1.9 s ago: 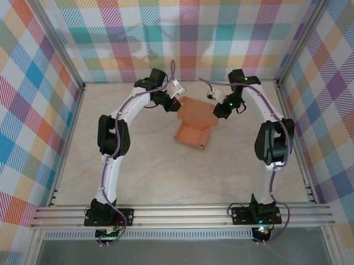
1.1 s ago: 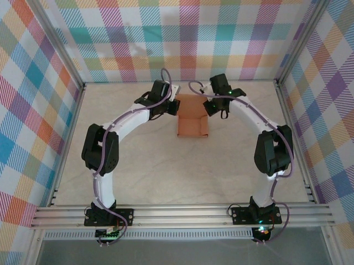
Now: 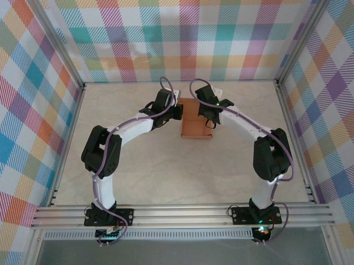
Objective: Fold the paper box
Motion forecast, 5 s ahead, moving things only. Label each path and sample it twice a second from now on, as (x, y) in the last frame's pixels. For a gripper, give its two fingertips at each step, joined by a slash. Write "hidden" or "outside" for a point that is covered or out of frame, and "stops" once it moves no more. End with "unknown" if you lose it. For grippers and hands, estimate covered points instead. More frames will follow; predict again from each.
orange cardboard box: (196, 118) (194, 121) (193, 123) (190, 125) (188, 130) (187, 135) stops
robot's left gripper: (182, 109)/(182, 109) (182, 112)/(182, 112) (181, 115)/(181, 115) (180, 119)/(180, 119) (176, 126)/(179, 126) (169, 132)/(177, 134) (159, 128)/(175, 131) (163, 125)/(174, 121) (165, 138)/(175, 133) stops
robot's right gripper: (209, 109)/(209, 109) (209, 117)/(209, 117) (208, 121)/(208, 121) (207, 125)/(207, 125) (205, 128)/(205, 128) (202, 130)/(202, 130) (201, 130)/(201, 130) (202, 133)/(202, 133) (202, 135)/(203, 135) (198, 140)/(210, 138) (201, 139)/(214, 135)

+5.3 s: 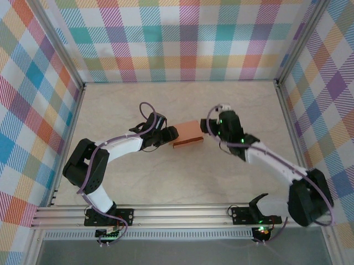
orange cardboard box: (186, 134) (186, 134) (185, 134) (185, 134) (185, 134) (185, 134) (182, 135) (179, 134) (177, 133) stops
robot's left gripper: (165, 139)/(175, 134) (165, 138)/(173, 135) (167, 139)/(173, 137) (166, 138)/(174, 134) (161, 130)/(169, 127) (165, 133)/(169, 131) (163, 132)/(166, 130) (161, 132)/(164, 130) (160, 131)/(162, 129) (159, 130)/(161, 128) (159, 129)/(160, 127)
robot's right gripper: (204, 121)/(218, 120) (197, 130)/(207, 133) (196, 133)/(203, 135) (196, 132)/(206, 135) (202, 128)/(210, 134) (199, 129)/(206, 135) (195, 130)/(202, 136) (190, 128)/(195, 135) (188, 126)/(193, 133) stops

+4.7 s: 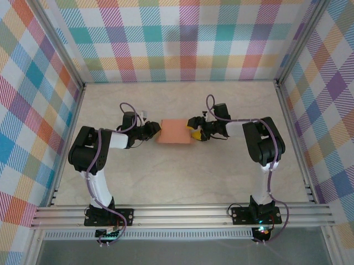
orange cardboard box: (175, 131) (175, 130) (174, 130) (175, 130) (173, 128) (172, 127) (174, 125) (177, 122) (178, 120) (179, 120) (179, 124)
robot's left gripper: (159, 130)/(161, 128) (159, 129)/(160, 127) (158, 129)/(159, 127) (158, 129)/(160, 127) (157, 128)/(158, 126) (154, 128)/(157, 124) (142, 124)/(153, 120) (148, 116)/(158, 109) (165, 123)/(169, 115) (167, 121)/(169, 116) (167, 126)/(168, 120)
robot's right gripper: (185, 127)/(191, 135) (186, 127)/(193, 135) (183, 127)/(190, 134) (185, 128)/(193, 136) (180, 127)/(186, 134) (180, 128)/(184, 133) (183, 123)/(186, 128) (188, 121)/(191, 126) (187, 120)/(190, 125) (188, 119)/(192, 126) (192, 117)/(198, 123)

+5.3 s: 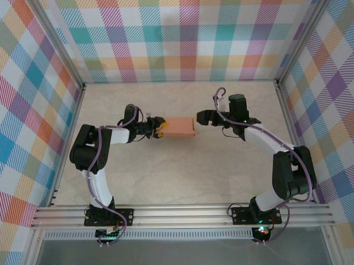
orange cardboard box: (178, 127) (176, 131) (176, 133) (175, 133) (175, 132) (176, 133) (182, 133) (188, 133) (186, 136) (183, 140) (183, 141)
robot's left gripper: (166, 130)/(168, 124) (165, 135)/(167, 129) (163, 136)/(165, 129) (163, 136)/(165, 129) (163, 137)/(165, 128) (154, 133)/(161, 118) (136, 109)/(151, 107) (154, 120)/(162, 131) (167, 127)/(170, 141) (172, 136)/(172, 143) (172, 139)/(172, 145)
robot's right gripper: (196, 116)/(206, 116) (191, 140)/(197, 125) (190, 147)/(191, 132) (188, 141)/(189, 130) (188, 140)/(189, 130) (188, 140)/(189, 131) (197, 139)/(199, 130) (200, 140)/(202, 133) (197, 144)/(199, 136) (196, 146)/(198, 139) (197, 147)/(199, 138)

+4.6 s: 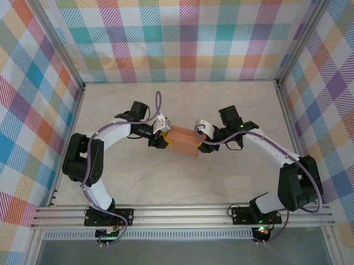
orange cardboard box: (183, 140) (183, 141) (184, 141) (186, 141) (187, 140) stops
robot's left gripper: (172, 137)/(172, 144) (171, 138)/(172, 145) (173, 139)/(174, 145) (174, 138)/(176, 144) (174, 138)/(176, 145) (174, 138)/(176, 145) (175, 137)/(177, 143) (176, 136)/(179, 142) (177, 134)/(180, 140) (176, 134)/(180, 143) (169, 131)/(179, 144)
robot's right gripper: (196, 147)/(198, 139) (197, 148)/(199, 137) (195, 141)/(202, 126) (205, 138)/(214, 134) (205, 133)/(212, 130) (207, 132)/(208, 132) stops

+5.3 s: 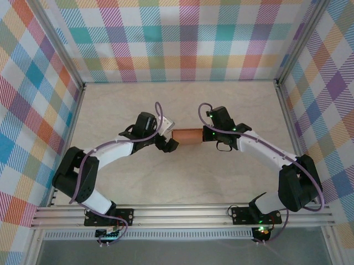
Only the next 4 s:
robot's left gripper: (165, 131)/(177, 142) (161, 132)/(175, 143) (155, 122)/(166, 129) (167, 126)/(173, 131) (168, 127)/(170, 129) (170, 127)/(170, 127) (171, 126)/(171, 126) stops

